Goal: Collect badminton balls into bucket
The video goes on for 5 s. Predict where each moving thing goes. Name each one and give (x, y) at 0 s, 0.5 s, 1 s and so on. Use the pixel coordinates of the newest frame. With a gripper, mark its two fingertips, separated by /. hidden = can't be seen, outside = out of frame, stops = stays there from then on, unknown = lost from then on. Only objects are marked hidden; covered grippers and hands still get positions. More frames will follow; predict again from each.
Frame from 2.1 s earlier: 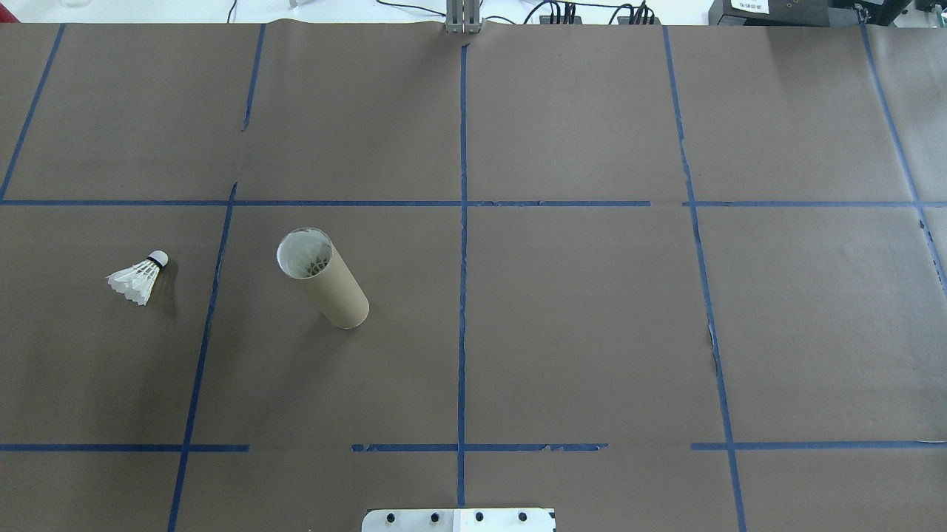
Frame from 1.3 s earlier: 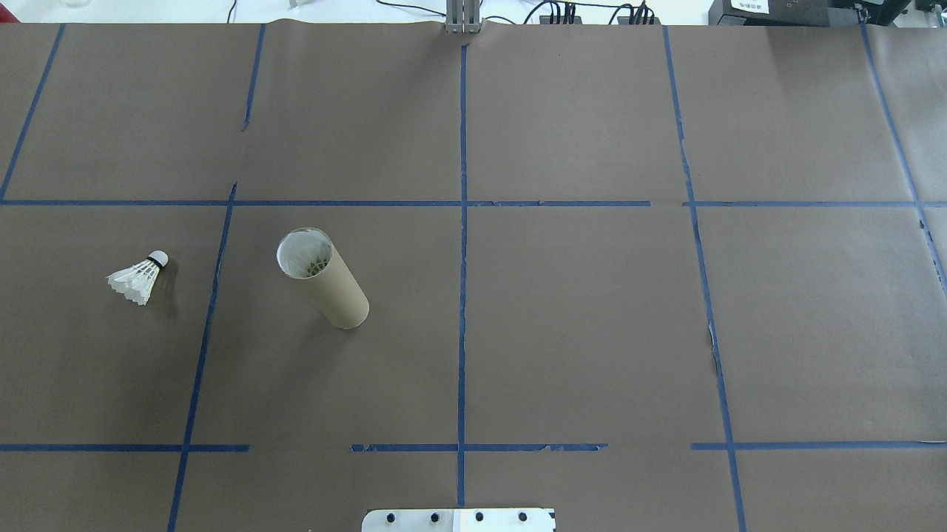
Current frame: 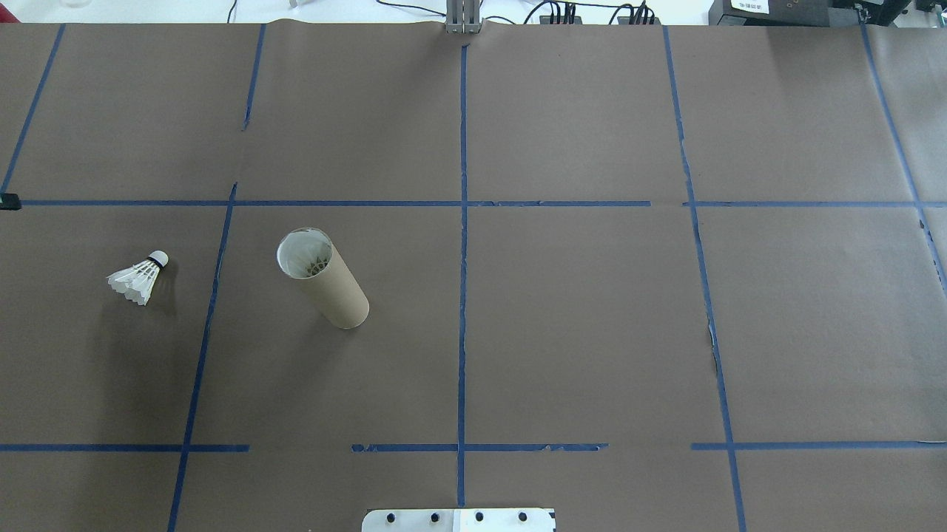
white feather shuttlecock: (138, 278) (138, 278) (138, 278) (138, 280) (137, 286) (133, 295) (129, 299) (156, 299) (163, 291) (137, 273) (157, 229)
black two-finger gripper: (21, 204)/(0, 242) (92, 217)/(73, 263) (131, 246)/(120, 296) (139, 272)/(133, 301) (137, 284)/(135, 290) (133, 289)/(131, 295) (126, 291)/(123, 298) (155, 290)/(152, 297) (165, 280)/(162, 288) (146, 264)/(141, 271) (177, 216)/(169, 223)

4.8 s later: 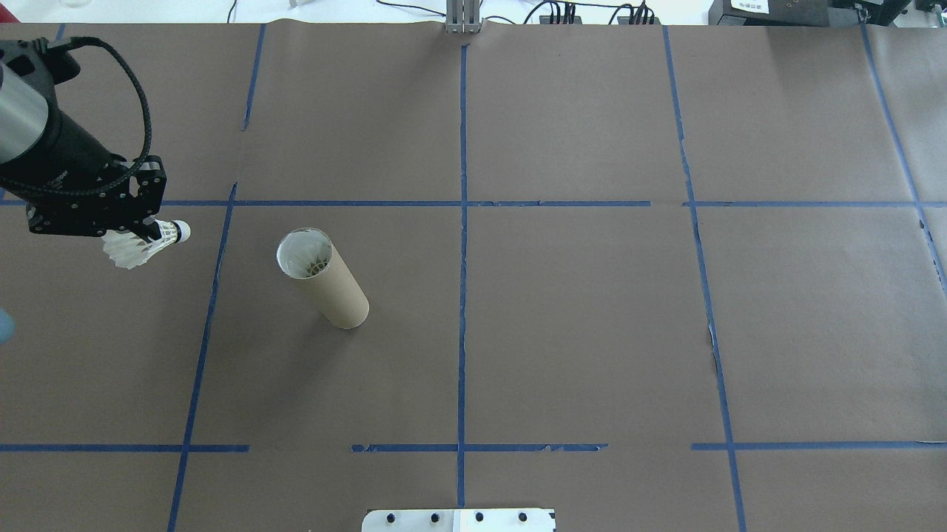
white feather shuttlecock: (144, 242) (179, 207) (235, 200) (272, 219) (292, 238) (297, 245) (302, 252) stops
black two-finger gripper: (160, 231)/(152, 238) (206, 194)/(197, 200) (263, 191)/(252, 196) (295, 215)/(286, 218) (310, 231)/(301, 234) (312, 234)/(303, 237) (321, 231)/(287, 235) (339, 211)/(263, 215) (291, 165)/(200, 172) (181, 120)/(90, 119) outside

